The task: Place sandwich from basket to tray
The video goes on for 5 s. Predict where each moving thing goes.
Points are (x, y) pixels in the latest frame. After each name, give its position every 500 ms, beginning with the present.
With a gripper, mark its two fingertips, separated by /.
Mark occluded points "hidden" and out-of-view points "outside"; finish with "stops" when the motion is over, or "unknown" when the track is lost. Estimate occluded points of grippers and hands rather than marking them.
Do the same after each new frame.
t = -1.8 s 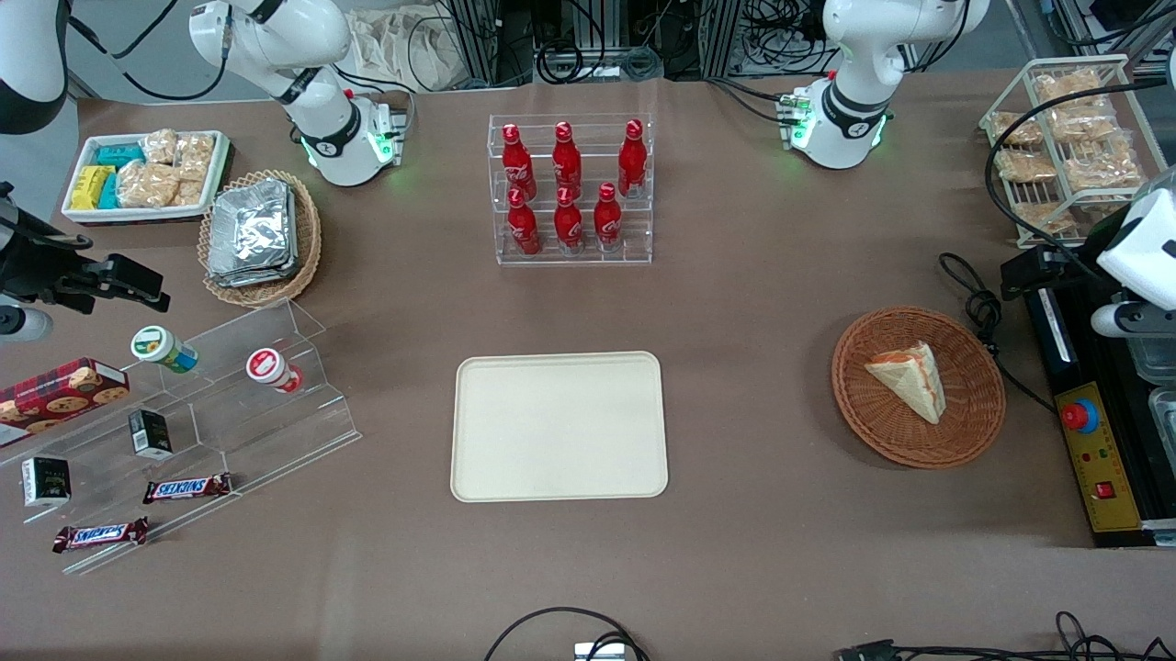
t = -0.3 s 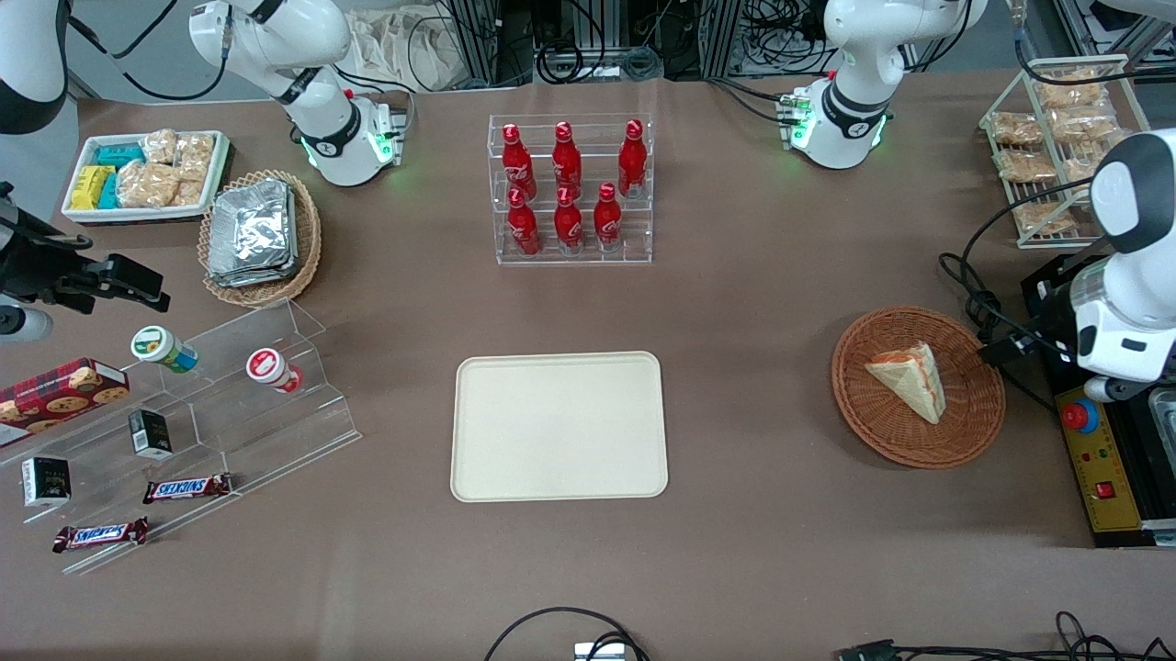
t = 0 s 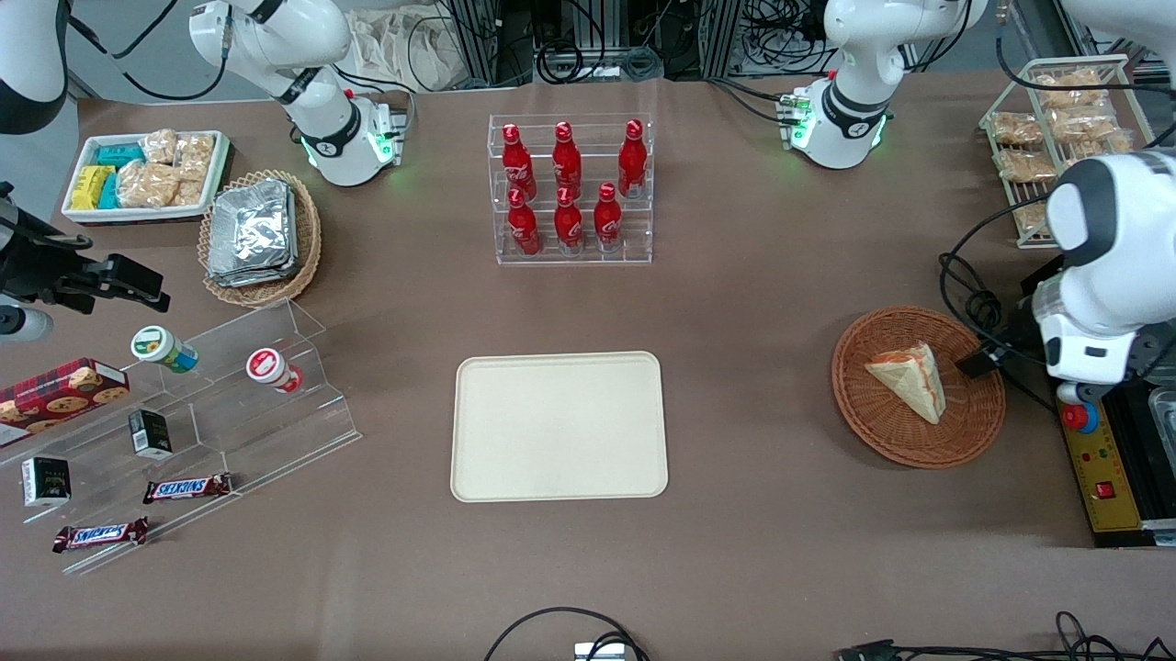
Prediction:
triangular sandwich: (911, 380) (911, 380) (911, 380) (911, 380) (911, 380) (911, 380) (916, 381) (926, 384) (909, 389) (892, 394) (852, 405)
gripper: (962, 366)/(1004, 333) (929, 374)/(962, 339) (918, 382)/(949, 347) (911, 390)/(939, 355) (899, 392)/(927, 358) (898, 386)/(914, 368) (903, 379)/(912, 371) (919, 369)/(930, 367) (911, 371)/(923, 372) (895, 369)/(908, 370) (850, 379)/(863, 380)

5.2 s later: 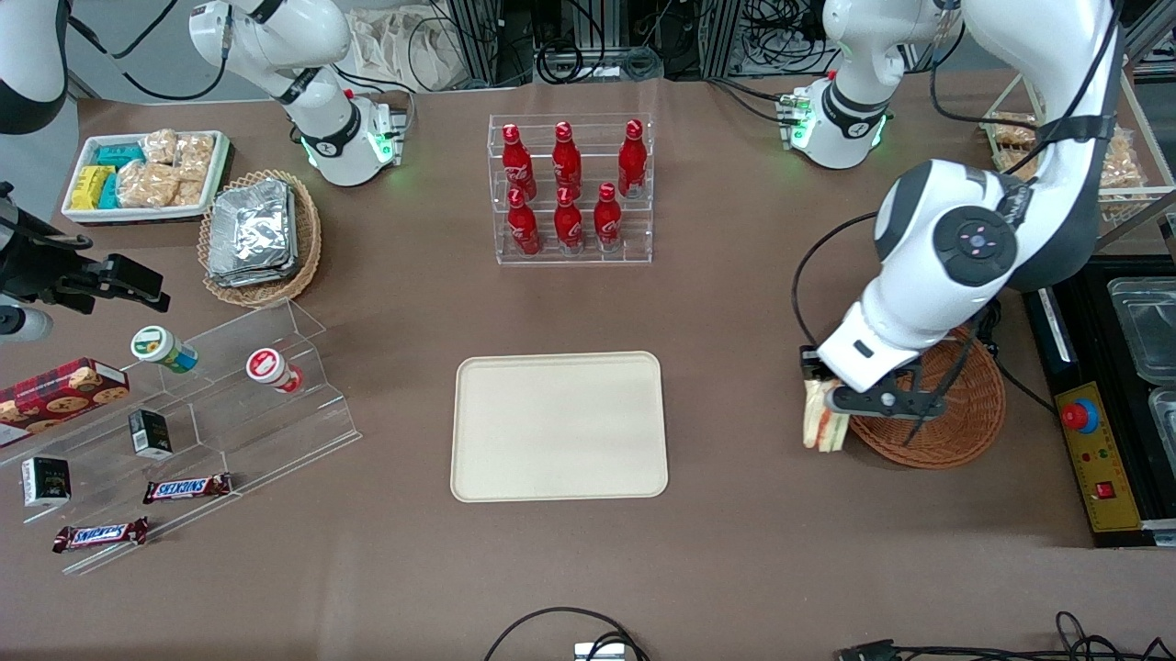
triangular sandwich: (825, 411) (758, 423) (686, 428) (645, 431) (624, 428) stops
gripper: (821, 385)/(835, 386) (754, 400)/(768, 401) (681, 401)/(694, 402) (642, 412)/(653, 413) (621, 414)/(632, 414) (616, 410)/(629, 411) (607, 417)/(643, 416) (602, 429)/(653, 421) (670, 441)/(727, 422) (802, 448)/(862, 413) (902, 422)/(966, 388)

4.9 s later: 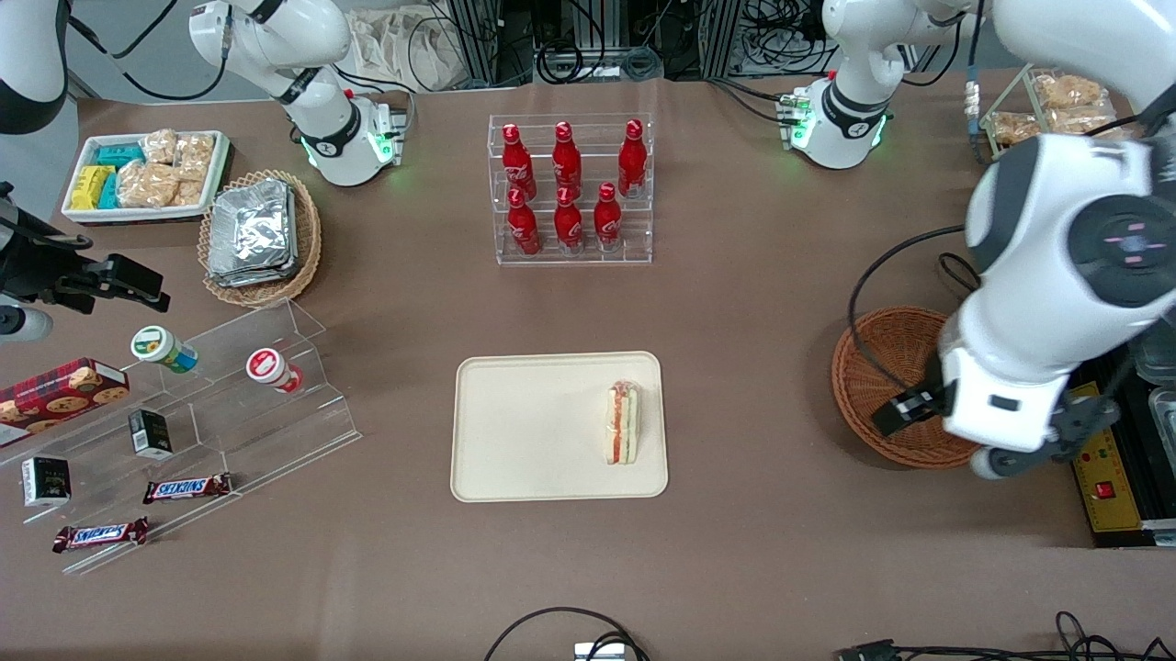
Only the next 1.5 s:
gripper: (890, 426)/(954, 392) (948, 398)/(1013, 366) (970, 362)/(1038, 338) (1007, 289)/(1084, 277)

